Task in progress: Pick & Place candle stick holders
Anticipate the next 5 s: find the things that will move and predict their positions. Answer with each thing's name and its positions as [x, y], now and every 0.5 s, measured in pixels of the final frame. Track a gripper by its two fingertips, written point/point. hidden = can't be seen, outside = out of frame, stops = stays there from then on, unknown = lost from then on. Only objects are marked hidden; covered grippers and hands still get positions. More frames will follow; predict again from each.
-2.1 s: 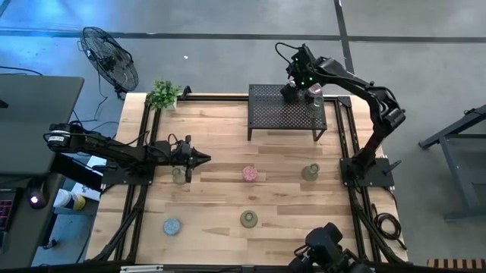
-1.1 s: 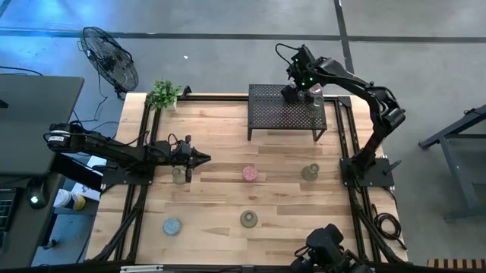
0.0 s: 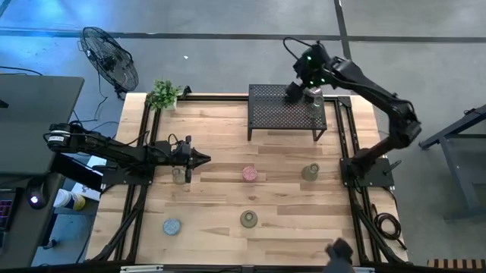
robot's right gripper: [288, 88]/[299, 77] [293, 137]/[293, 136] [309, 160]/[309, 160] [308, 170]/[312, 165] [310, 167]/[320, 157] [308, 173]/[317, 164] [309, 173]/[313, 167] [290, 133]/[295, 126] [293, 104]/[297, 98] stops

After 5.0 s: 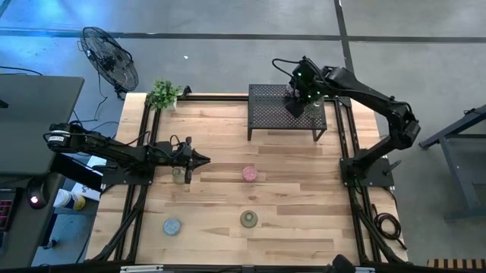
blue glass candle jar: [172, 226] [172, 226] [172, 226] [172, 226] [172, 226] [172, 226] [172, 226] [172, 226] hidden hidden [235, 192]
robot's left gripper: [211, 160]/[211, 162] [211, 160]/[211, 162] [212, 170]/[212, 172] [199, 200]/[199, 200] [171, 220]/[172, 228] [170, 213]/[174, 233] [171, 216]/[175, 235] [183, 214]/[183, 229] [228, 192]/[225, 207] [238, 186]/[235, 199] [238, 184]/[234, 201]
robot's right gripper: [293, 103]/[300, 95] [293, 100]/[301, 91] [283, 102]/[287, 95] [274, 152]/[274, 151] [276, 163]/[276, 163] stops

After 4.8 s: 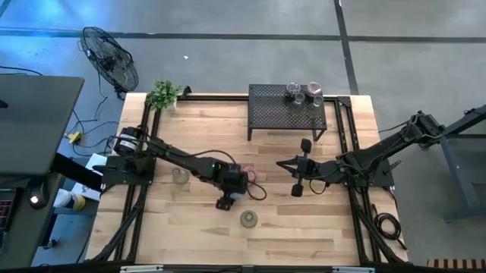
robot's left gripper: [239, 184]/[235, 201] [234, 182]/[228, 198] [226, 178]/[225, 178] [218, 141]/[218, 143] stops
robot's right gripper: [277, 163]/[277, 163] [277, 163]/[277, 163] [268, 168]/[268, 168] [246, 184]/[246, 179] [235, 201]/[234, 183] [232, 200]/[231, 183] [233, 201]/[231, 184] [234, 197]/[232, 181] [234, 187]/[233, 170] [232, 192]/[230, 175] [232, 194]/[231, 177]

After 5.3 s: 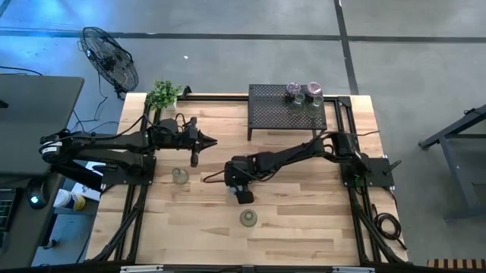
blue glass candle jar: [234, 189] [234, 187] [236, 172] [263, 90] [269, 89] [274, 87] [276, 88] stops
robot's left gripper: [217, 141]/[217, 143] [217, 140]/[217, 142] [209, 135]/[209, 137] stops
robot's right gripper: [234, 194]/[232, 178] [234, 192]/[232, 179] [235, 178]/[234, 163] [260, 101]/[268, 90] [269, 93]/[276, 85] [268, 95]/[275, 86] [271, 95]/[278, 86] [272, 95]/[280, 86] [273, 95]/[281, 85] [272, 95]/[282, 84] [273, 91]/[282, 80]

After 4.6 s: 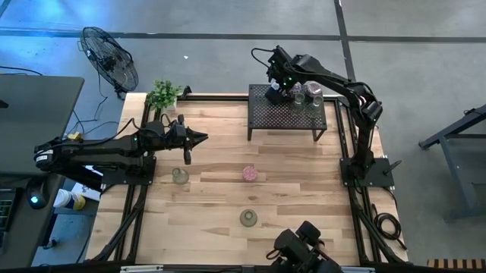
clear glass candlestick holder: [248, 218] [248, 218] [248, 218] [248, 218] [248, 218] [248, 217] [248, 215] [269, 142] [278, 104] stops
robot's right gripper: [273, 94]/[282, 83] [273, 90]/[283, 78] [270, 107]/[274, 98] [266, 173]/[266, 171] [256, 224]/[254, 208] [248, 223]/[245, 207] [246, 218]/[244, 211] [262, 145]/[265, 138] [272, 106]/[276, 101] [273, 100]/[277, 95] [273, 99]/[278, 94]

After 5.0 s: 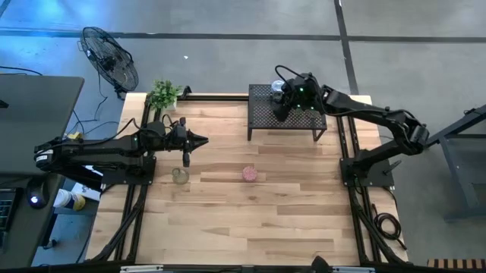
pink glass candle jar: [250, 174] [250, 174] [250, 174] [250, 174] [250, 174] [250, 174] [251, 173] [253, 173] [253, 172] [244, 164] [241, 108]
robot's left gripper: [208, 139]/[208, 141] [208, 139]/[208, 141] [208, 139]/[208, 141] [208, 140]/[208, 142] [220, 156]/[220, 156] [241, 173]/[241, 177] [247, 165]/[250, 184] [250, 165]/[254, 183] [251, 167]/[254, 180] [246, 158]/[249, 173] [240, 102]/[247, 114]
robot's right gripper: [273, 99]/[278, 94] [273, 98]/[280, 91] [274, 95]/[281, 88] [278, 93]/[286, 86] [281, 129]/[281, 128] [283, 144]/[283, 144] stops

